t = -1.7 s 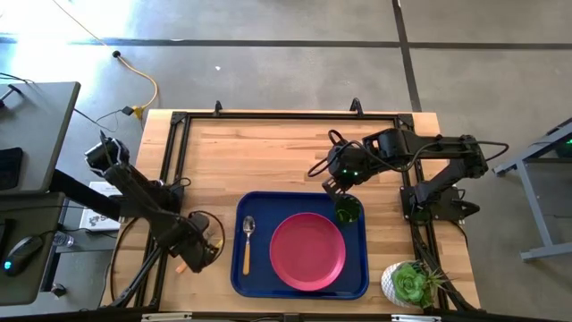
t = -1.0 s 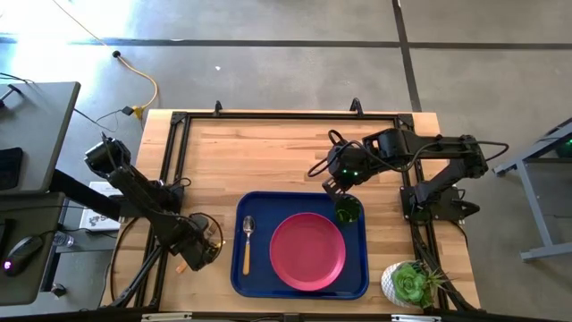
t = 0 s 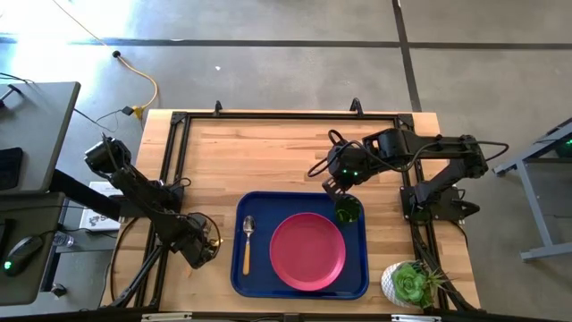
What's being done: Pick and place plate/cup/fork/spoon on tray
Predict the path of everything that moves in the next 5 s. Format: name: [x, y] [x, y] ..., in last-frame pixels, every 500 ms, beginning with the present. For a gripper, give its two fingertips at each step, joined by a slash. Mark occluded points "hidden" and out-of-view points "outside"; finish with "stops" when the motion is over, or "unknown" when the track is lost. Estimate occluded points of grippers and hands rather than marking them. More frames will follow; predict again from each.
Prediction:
fork with peach handle: [200, 248] [216, 246] [233, 241] [245, 237] [251, 240] [257, 243] stops
robot's left gripper: [198, 246]/[200, 246] [215, 246]/[217, 247] [232, 239]/[234, 240] [249, 229]/[251, 229] [257, 241]/[259, 240] stops

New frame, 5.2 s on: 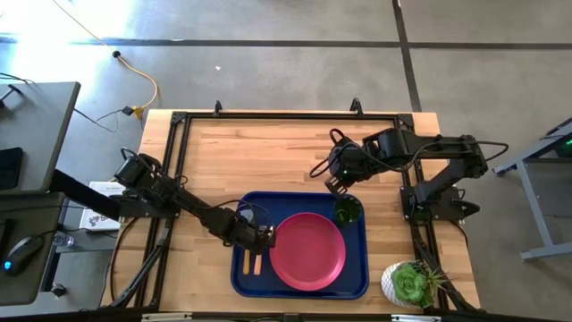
robot's left gripper: [258, 243]/[262, 243] [259, 238]/[263, 239] [261, 212]/[262, 215] [230, 178]/[229, 183] [222, 185]/[221, 190] [224, 193]/[223, 197] stops
robot's right gripper: [339, 176]/[342, 173] [339, 178]/[342, 176] [330, 181]/[333, 179] [301, 173]/[304, 171] [298, 168]/[301, 166] [288, 161]/[291, 159] [302, 143]/[304, 140] [349, 135]/[350, 131] [380, 136]/[382, 132] [374, 159]/[374, 156] [358, 181]/[357, 178]

